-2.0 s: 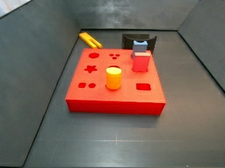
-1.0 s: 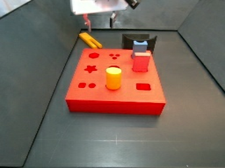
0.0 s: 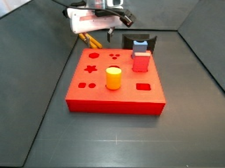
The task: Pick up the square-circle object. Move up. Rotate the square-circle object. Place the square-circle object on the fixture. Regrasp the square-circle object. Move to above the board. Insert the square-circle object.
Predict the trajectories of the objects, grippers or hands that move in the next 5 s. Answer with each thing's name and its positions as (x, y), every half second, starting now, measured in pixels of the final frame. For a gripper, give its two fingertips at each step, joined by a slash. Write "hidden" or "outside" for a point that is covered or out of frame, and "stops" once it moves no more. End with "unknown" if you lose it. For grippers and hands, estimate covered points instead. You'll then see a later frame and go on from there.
yellow two-pronged square-circle piece: (90, 40) (92, 40) (93, 40) (94, 40) (94, 37) (95, 28) (95, 18) (99, 16) (102, 16) (106, 17) (110, 17)
gripper: (109, 43)/(91, 47) (108, 45)/(91, 49) (104, 46)/(96, 48) (104, 45)/(97, 47) (105, 43)/(97, 45) (104, 35)/(96, 36) (105, 22)/(97, 24) (105, 22)/(96, 22) (105, 22)/(97, 22) (105, 23)/(97, 21) (104, 23)/(98, 21)

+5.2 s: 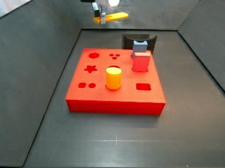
yellow two-pronged square-circle piece: (111, 18) (114, 19) (115, 21) (114, 22) (112, 24) (107, 26) (102, 27) (100, 31) (100, 39) (100, 45) (101, 47)
gripper: (103, 23)/(99, 21) (102, 24)/(100, 21) (100, 24)/(102, 21) (99, 24)/(103, 21) (97, 23)/(104, 21) (97, 23)/(105, 21) (96, 22)/(106, 22) (96, 26)/(105, 25) (96, 35)/(105, 34) (97, 40)/(105, 40) (97, 43)/(105, 43)

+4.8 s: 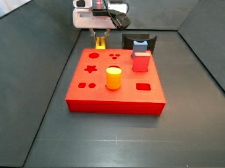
gripper: (97, 43)/(105, 42) (94, 43)/(109, 43) (92, 36)/(111, 36) (91, 27)/(111, 26) (91, 26)/(110, 23) (92, 28)/(109, 23) (95, 29)/(106, 22) (98, 29)/(103, 22) (101, 29)/(100, 22) (105, 29)/(97, 23) (108, 28)/(94, 23)

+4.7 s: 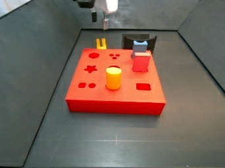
yellow two-pronged square-circle piece: (102, 48) (102, 48) (102, 48) (102, 48) (102, 48) (102, 48) (101, 47) (100, 40) (99, 33) (98, 25) (97, 13)
gripper: (106, 29)/(96, 23) (109, 28)/(93, 24) (110, 26)/(92, 25) (111, 25)/(91, 26) (110, 32)/(91, 32) (110, 39)/(91, 39) (106, 44)/(95, 43) (105, 37)/(97, 37) (105, 30)/(97, 30) (106, 21)/(97, 21) (105, 10)/(96, 10)

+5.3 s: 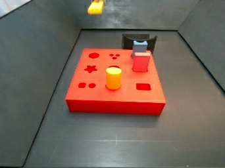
yellow two-pronged square-circle piece: (97, 6) (104, 0) hidden hidden (133, 0) (137, 0) (142, 3) (143, 16) (142, 32) (142, 36) (141, 38)
gripper: (105, 3)/(95, 3) outside outside outside (137, 2)/(126, 2) (142, 2)/(132, 2) (144, 9)/(134, 9) (143, 27)/(133, 27) (142, 41)/(134, 41) (148, 42)/(129, 42) (151, 29)/(131, 29)

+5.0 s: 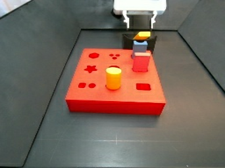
gripper: (151, 29)/(131, 29) (148, 21)/(127, 21) (137, 21)/(115, 21) (125, 24)/(103, 23) (121, 35)/(100, 31) (119, 40)/(103, 31) (117, 41)/(107, 28) (114, 42)/(112, 24) (112, 42)/(112, 23) (121, 42)/(121, 22) (130, 42)/(130, 22)

